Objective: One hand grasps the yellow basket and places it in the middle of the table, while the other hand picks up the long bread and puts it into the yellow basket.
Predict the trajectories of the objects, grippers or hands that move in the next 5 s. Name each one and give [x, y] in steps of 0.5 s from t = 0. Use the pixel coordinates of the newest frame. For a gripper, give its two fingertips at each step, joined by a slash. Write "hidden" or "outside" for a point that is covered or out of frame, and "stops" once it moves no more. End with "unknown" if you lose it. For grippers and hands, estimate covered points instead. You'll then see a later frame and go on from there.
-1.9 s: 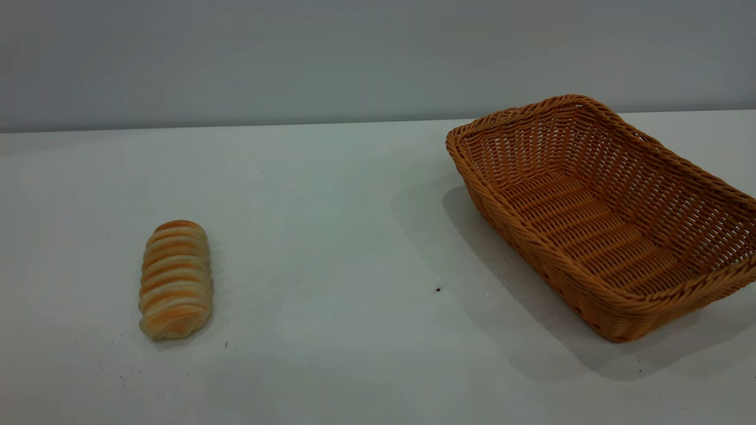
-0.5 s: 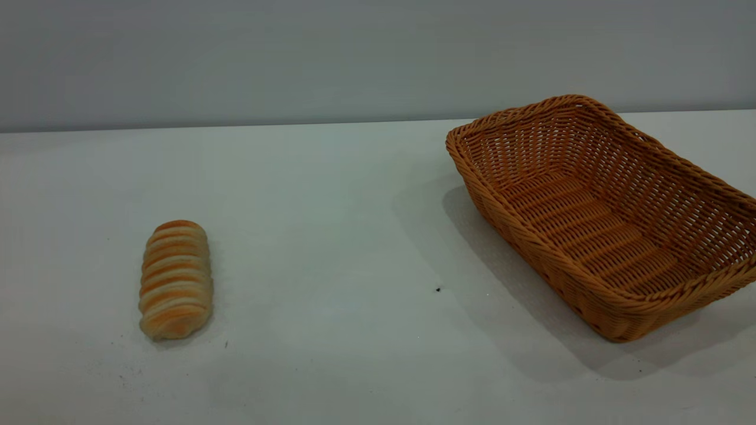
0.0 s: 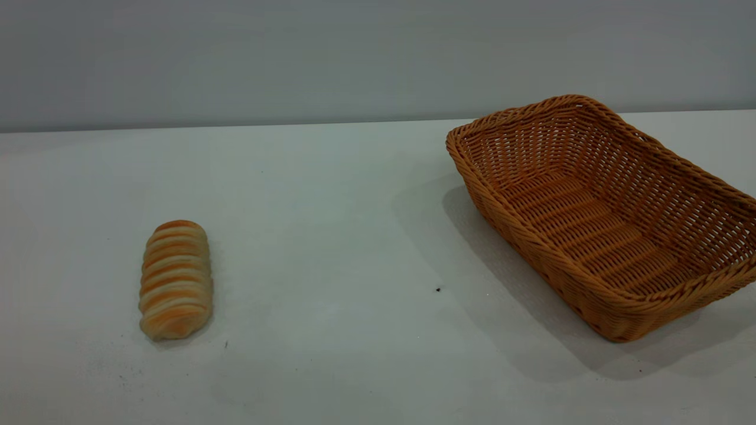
woven wicker basket: [610, 218] [610, 218] [610, 218] [610, 218] [610, 218] [610, 218] [565, 233] [494, 240] [419, 244] [408, 247] [408, 249]
robot's right gripper: outside outside outside outside [740, 221]/outside [705, 262]/outside [710, 282]/[726, 291] [676, 244]/[686, 248] [556, 228]/[565, 230] [536, 204]/[577, 215] [542, 194]/[595, 194]

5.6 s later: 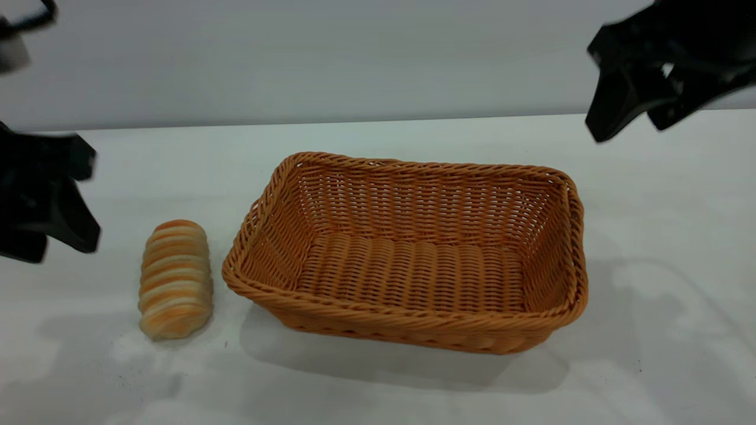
long ridged bread: [176, 280] [177, 278] [178, 276] [179, 259] [180, 177] [211, 119] [338, 167] [344, 249] stops
robot's left gripper: [40, 246]/[93, 237] [89, 257]/[136, 249] [132, 276]/[174, 269] [157, 287]/[179, 284] [159, 211]/[166, 211] [208, 116]/[216, 116] [326, 169]/[333, 170] [319, 188]/[356, 195] [296, 119]/[339, 136] outside outside
robot's right gripper: [598, 128]/[655, 118] [590, 106]/[647, 97] [581, 107]/[637, 97] [581, 108]/[636, 97] [581, 109]/[636, 98] [579, 109]/[634, 99] [600, 43]/[659, 35] outside outside outside outside

